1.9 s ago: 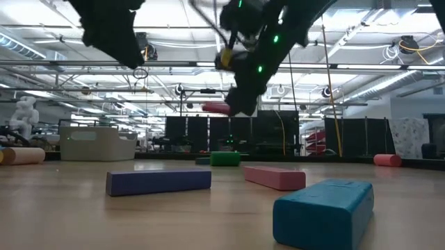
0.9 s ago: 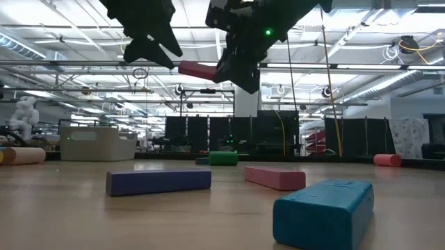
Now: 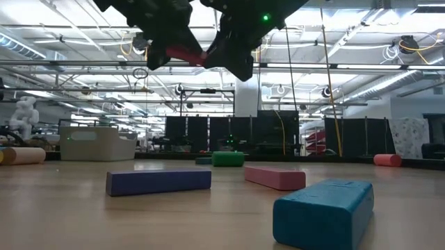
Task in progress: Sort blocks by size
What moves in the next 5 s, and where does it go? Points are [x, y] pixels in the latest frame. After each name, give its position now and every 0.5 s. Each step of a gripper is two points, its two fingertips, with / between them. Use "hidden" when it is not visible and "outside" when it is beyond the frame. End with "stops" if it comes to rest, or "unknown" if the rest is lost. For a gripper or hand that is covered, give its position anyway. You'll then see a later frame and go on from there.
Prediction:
red rectangular block: [187, 56] [186, 55] [160, 58] [74, 64] hidden hidden hidden hidden hidden hidden hidden
robot's left gripper: [197, 61]/[200, 52] [196, 57]/[197, 52] [169, 63]/[171, 59] [63, 73]/[63, 69] outside outside outside outside outside outside [11, 96]/[8, 94]
robot's right gripper: [206, 64]/[208, 58] [206, 64]/[208, 58] [208, 80]/[213, 68] [218, 115]/[223, 109] [215, 119]/[221, 118] [205, 122]/[211, 121] [215, 129]/[217, 127] [223, 152]/[219, 147] [229, 158]/[224, 152] [229, 148]/[223, 143] [234, 156]/[228, 150]

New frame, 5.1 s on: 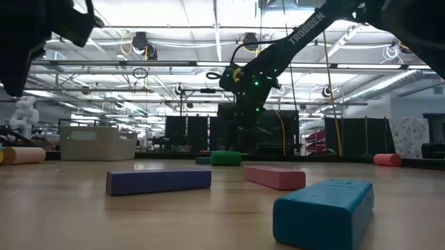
yellow rectangular block: hidden hidden hidden [235, 153] [229, 131] [214, 112] [199, 102] [193, 95] [193, 93] [195, 90] [192, 91]
robot's left gripper: [16, 97]/[14, 95] [48, 99]/[49, 96] [47, 99]/[48, 96] [99, 93]/[101, 90] [135, 79]/[137, 77] [161, 68]/[163, 65] [163, 96]/[166, 98] [176, 100]/[178, 103] [182, 96]/[184, 97] [186, 93]/[187, 93] [189, 86]/[190, 86]
robot's right gripper: [233, 155]/[227, 150] [231, 156]/[224, 151] [238, 158]/[236, 157] [241, 156]/[241, 155] [241, 123]/[240, 123] [225, 106]/[223, 106] [210, 106]/[210, 105] [203, 98]/[202, 97] [205, 98]/[204, 97] [206, 99]/[206, 99] [230, 116]/[231, 114]

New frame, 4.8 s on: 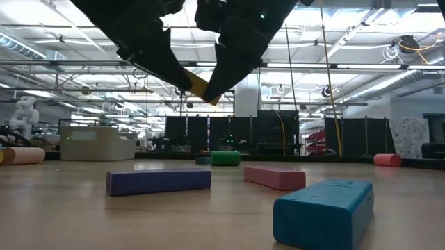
yellow rectangular block: [197, 86] [184, 99] [173, 109] hidden hidden hidden hidden hidden hidden hidden hidden
robot's left gripper: [188, 86]/[190, 86] [181, 95]/[182, 95] [152, 111]/[153, 111] [47, 52]/[45, 48] outside outside outside outside outside outside outside
robot's right gripper: [206, 101]/[208, 101] [254, 123]/[255, 118] [258, 135]/[255, 130] [233, 129]/[228, 123] [229, 146]/[222, 141] [219, 143]/[211, 137] [215, 151]/[205, 146] [217, 155]/[207, 151] [215, 158]/[207, 155] [199, 150]/[199, 150] [194, 135]/[194, 135]

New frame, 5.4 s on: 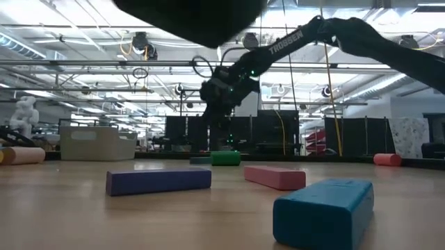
dark teal flat block: [203, 160] [203, 160] [203, 160] [203, 160] [203, 160] [200, 160] [197, 158] [188, 142] [126, 114] [83, 99] hidden
robot's left gripper: outside outside [124, 48]/[128, 45] [187, 94]/[193, 93] [200, 132]/[210, 129] [192, 162]/[206, 162] [195, 162]/[199, 163] [185, 143]/[189, 142] [138, 112]/[139, 110] [36, 94]/[31, 86] outside
robot's right gripper: [197, 124]/[197, 124] [214, 123]/[214, 123] [235, 71]/[235, 71] [293, 80]/[293, 80] [314, 101]/[314, 101] [314, 111]/[314, 111] [305, 105]/[305, 105] [297, 128]/[297, 128] [270, 139]/[270, 139] [247, 142]/[247, 142] [244, 139]/[244, 139]

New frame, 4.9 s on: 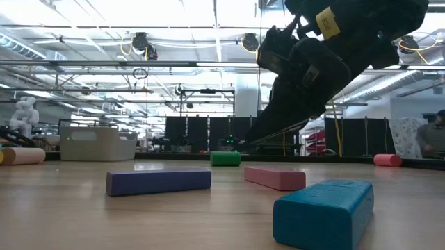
long purple block: [159, 182] [159, 182] [158, 182] [157, 182] [157, 182] [157, 183] [117, 189] [36, 196] [0, 197] [0, 197] [0, 201]
robot's left gripper: outside outside outside [69, 20]/[55, 6] [106, 53]/[99, 50] [129, 108]/[128, 113] [134, 114]/[134, 120] [141, 116]/[141, 122] [126, 135]/[124, 140] [9, 173]/outside outside
robot's right gripper: [245, 140]/[245, 140] [228, 108]/[228, 110] [212, 109]/[206, 118] [196, 171]/[189, 167] [200, 173]/[191, 169] [203, 177]/[194, 172] [201, 179]/[198, 178] [195, 176]/[195, 176] [190, 116]/[197, 125] [128, 122]/[140, 127] [124, 137]/[137, 139]

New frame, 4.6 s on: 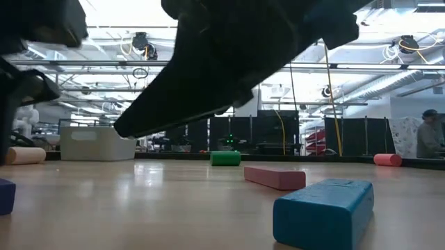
long purple block: [0, 197] [0, 202] [18, 202] [47, 198] [77, 193] [82, 191] [84, 185] [93, 168] [98, 143] [107, 112] [122, 99]
robot's left gripper: outside outside outside [105, 170]/[104, 170] [126, 131]/[126, 131] [112, 106]/[95, 87] [92, 142]/[76, 132] [92, 147]/[78, 142] [103, 144]/[94, 143] [112, 143]/[105, 145] [124, 143]/[121, 145]
robot's right gripper: [120, 125]/[134, 129] [125, 137]/[140, 140] [129, 142]/[145, 143] [131, 145]/[136, 145] [142, 156]/[142, 153] [133, 208]/[134, 194] [131, 199]/[132, 194] [124, 164]/[129, 159] [119, 147]/[125, 142] [129, 86]/[135, 85] [146, 102]/[151, 101]

